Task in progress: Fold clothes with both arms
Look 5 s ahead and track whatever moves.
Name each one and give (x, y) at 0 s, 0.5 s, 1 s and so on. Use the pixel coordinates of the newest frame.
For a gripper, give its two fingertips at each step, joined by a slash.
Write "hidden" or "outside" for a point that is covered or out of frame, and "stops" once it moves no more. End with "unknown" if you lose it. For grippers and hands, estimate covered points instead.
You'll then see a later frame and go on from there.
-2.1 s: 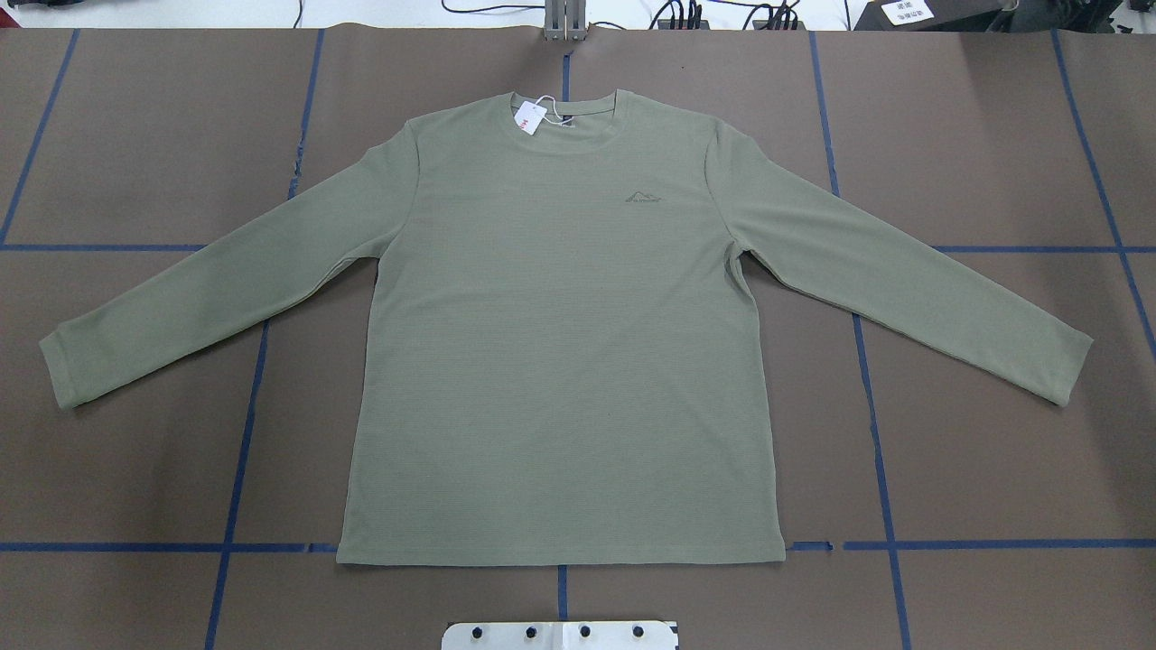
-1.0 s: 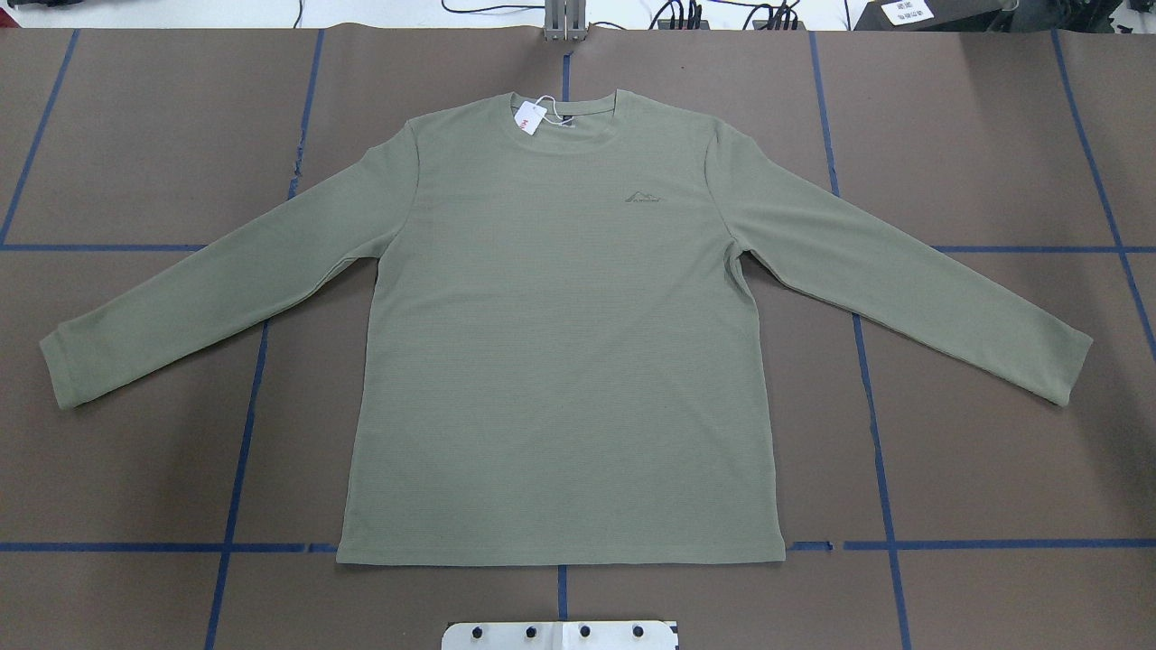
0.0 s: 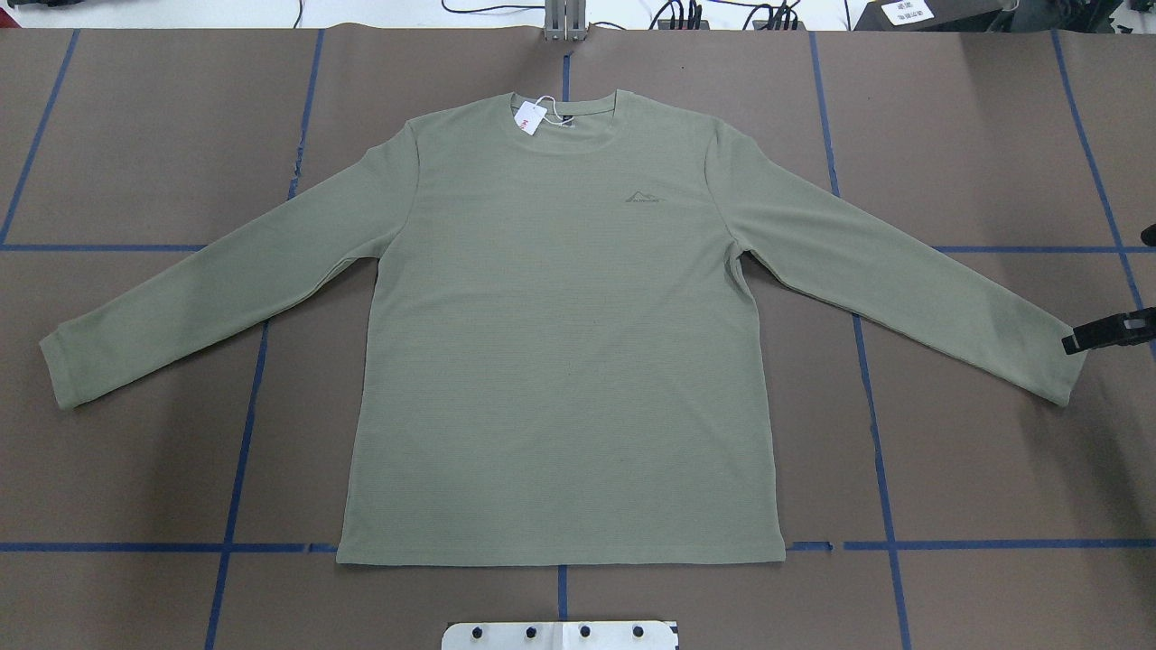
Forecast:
green long-sleeve shirt: (564, 325) (564, 325) (564, 325) (564, 325) (564, 325) (564, 325) (563, 325) (561, 325) (558, 324) (546, 323) (525, 325)
robot's right gripper: (1068, 346)/(1127, 337) (1058, 367)/(1119, 358) (1056, 366)/(1117, 357) (1047, 368)/(1107, 359) (1043, 373)/(1099, 364) (1050, 375)/(1084, 369) (1053, 372)/(1061, 370) (1039, 362)/(1041, 362) (1004, 317)/(1007, 316) (903, 220)/(906, 220) (753, 146)/(756, 146)

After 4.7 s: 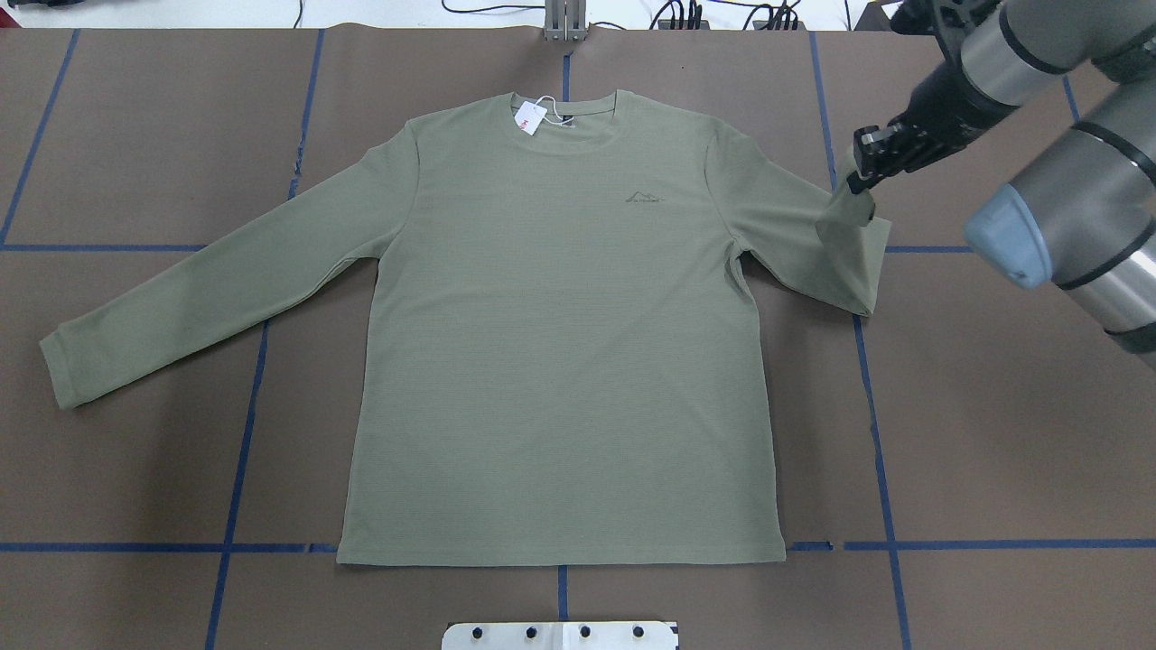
green long-sleeve shirt: (535, 323) (519, 326) (508, 328) stops
robot's left gripper: outside outside outside outside outside outside outside outside outside outside/(40, 323) (25, 375)/(91, 360)
robot's right gripper: (853, 189)/(856, 189) (696, 127)/(699, 127) (535, 155)/(538, 155) (432, 239)/(435, 239) (431, 254)/(435, 253) (374, 271)/(380, 269) (327, 286)/(387, 272) (370, 274)/(446, 261) (552, 246)/(626, 239) (743, 239)/(818, 231) (852, 243)/(925, 230)

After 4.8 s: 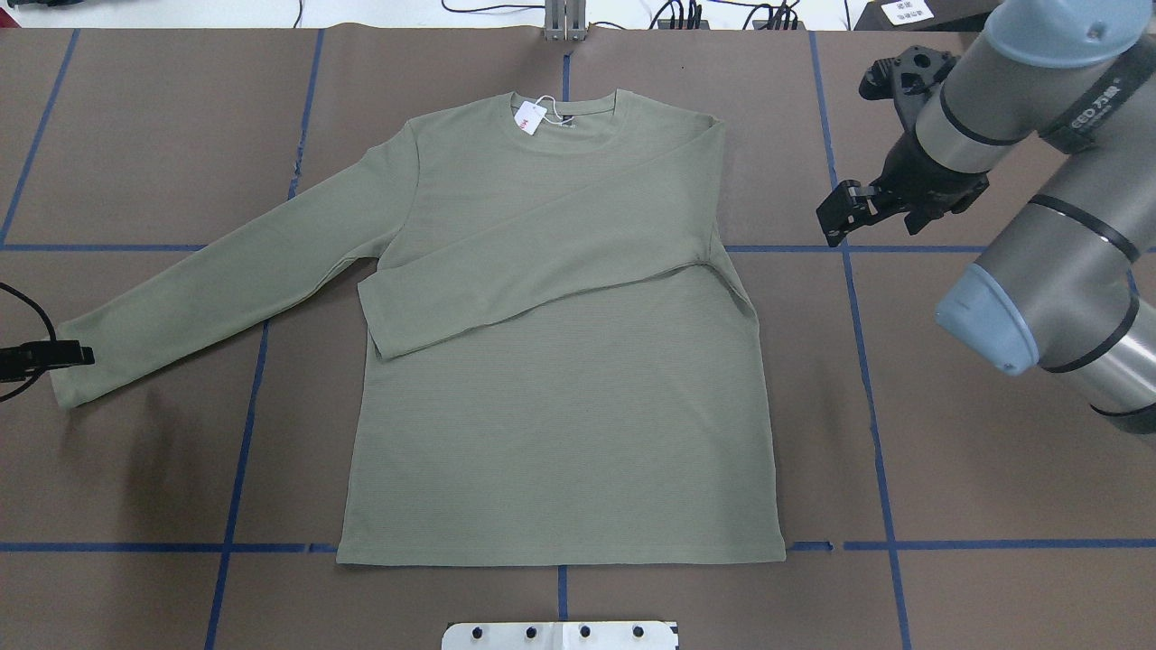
robot's right gripper: (826, 241)/(899, 229) (865, 244)/(938, 231) stops

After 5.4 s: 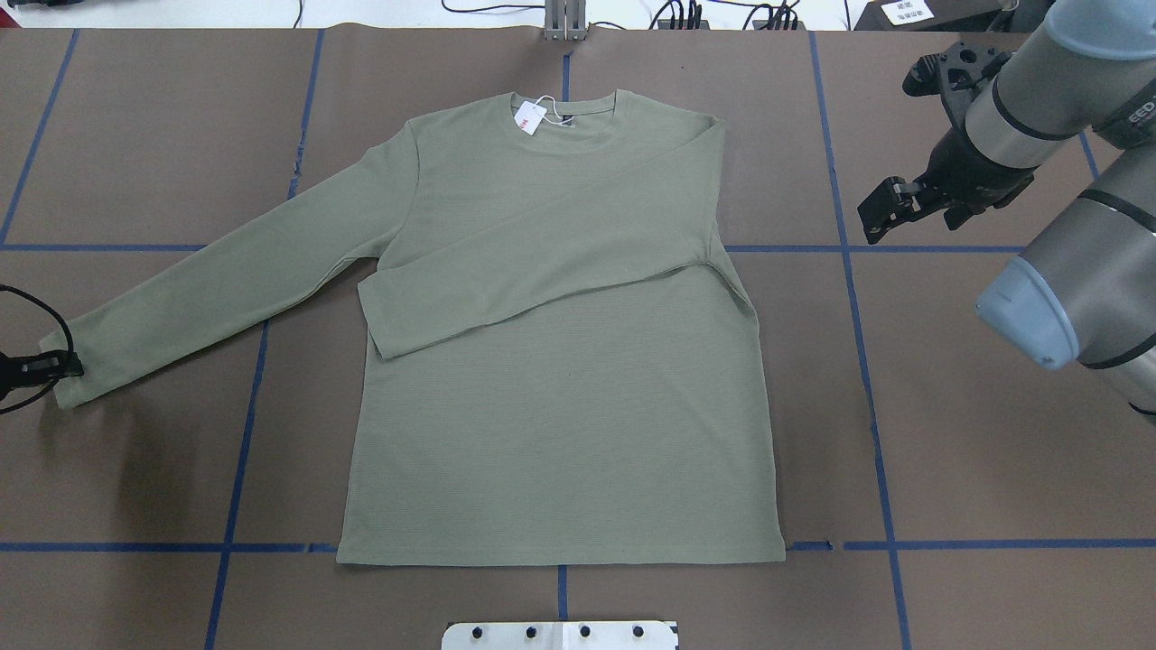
green long-sleeve shirt: (504, 332) (504, 332) (504, 332) (504, 332) (504, 332) (504, 332) (507, 332) (521, 332) (540, 332) (558, 337) (564, 341)
robot's left gripper: (36, 377)/(81, 367) (18, 381)/(88, 365) (17, 383)/(87, 367) (18, 384)/(86, 368) (39, 379)/(80, 369) (65, 371)/(67, 371) (89, 366)/(90, 366) (190, 306)/(191, 306) (311, 190)/(312, 189) (505, 109)/(507, 108) (682, 208)/(684, 207)
robot's right gripper: (871, 237)/(944, 224) (872, 235)/(945, 223) (872, 235)/(946, 223) (873, 235)/(946, 222) (875, 233)/(948, 221) (877, 233)/(951, 221) (893, 238)/(968, 226) (936, 261)/(1013, 251) (980, 278)/(1059, 269) (993, 290)/(1070, 281) (996, 291)/(1074, 283)

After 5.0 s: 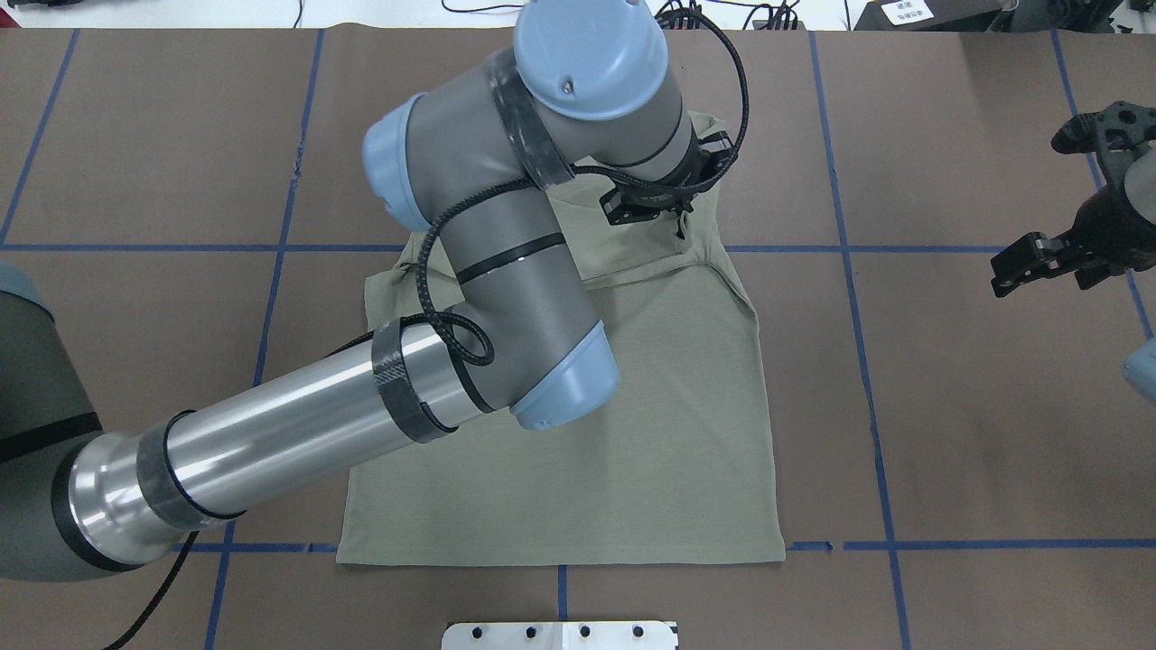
robot's left gripper: (678, 202)/(680, 202) (690, 230)/(692, 229) (751, 293)/(769, 283) (623, 289)/(693, 263) (477, 300)/(550, 288) (358, 330)/(432, 329) (324, 341)/(399, 341) stops
robot's right gripper: (996, 291)/(1074, 283) (996, 290)/(1073, 283) (989, 285)/(1066, 277) (973, 281)/(1049, 274) (911, 296)/(983, 296) (821, 366)/(894, 372) (749, 475)/(822, 484) (742, 517)/(815, 525) (745, 532)/(812, 538) (754, 537)/(797, 541) (755, 540)/(797, 543)

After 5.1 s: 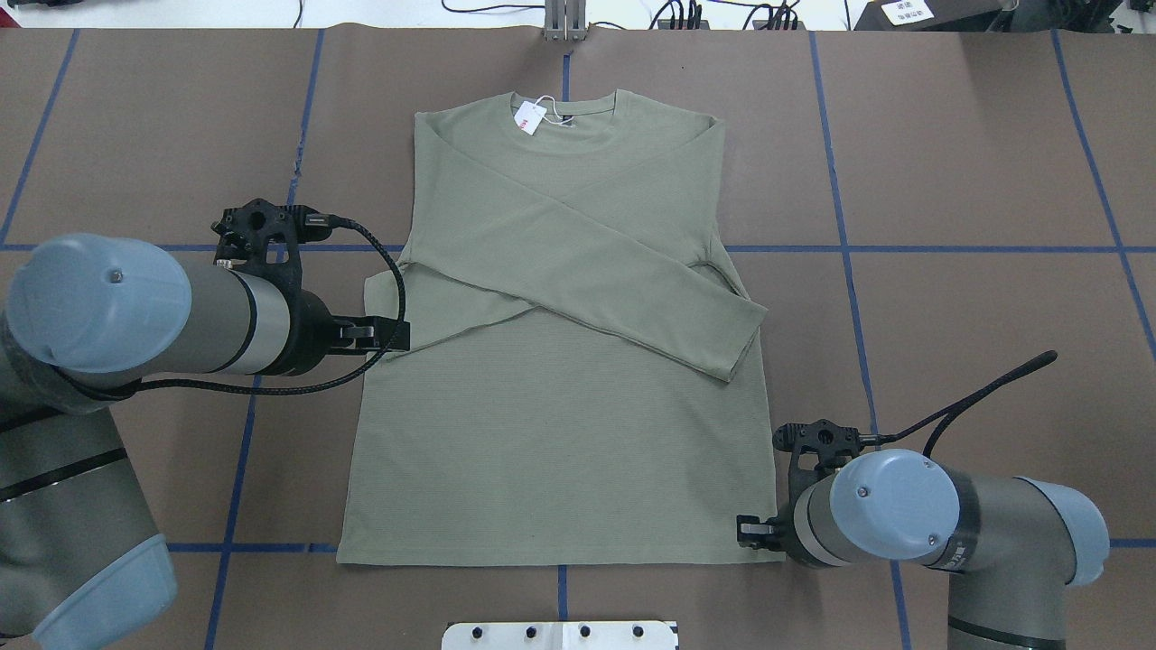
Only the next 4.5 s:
robot's left gripper: (325, 341)/(401, 340) (324, 341)/(401, 340) (322, 354)/(398, 350) (338, 475)/(410, 461) (325, 535)/(397, 518) (321, 541)/(388, 525) (325, 543)/(381, 530) (341, 540)/(369, 534) (358, 538)/(360, 538) (344, 557)/(346, 557)
robot's right gripper: (755, 540)/(796, 543) (770, 541)/(778, 542) (767, 540)/(769, 540) (762, 536)/(764, 536) (757, 533)/(759, 533) (755, 529)/(758, 529) (755, 525)/(757, 525) (757, 523)/(759, 523) (762, 522)/(765, 523) (781, 545)/(783, 546)

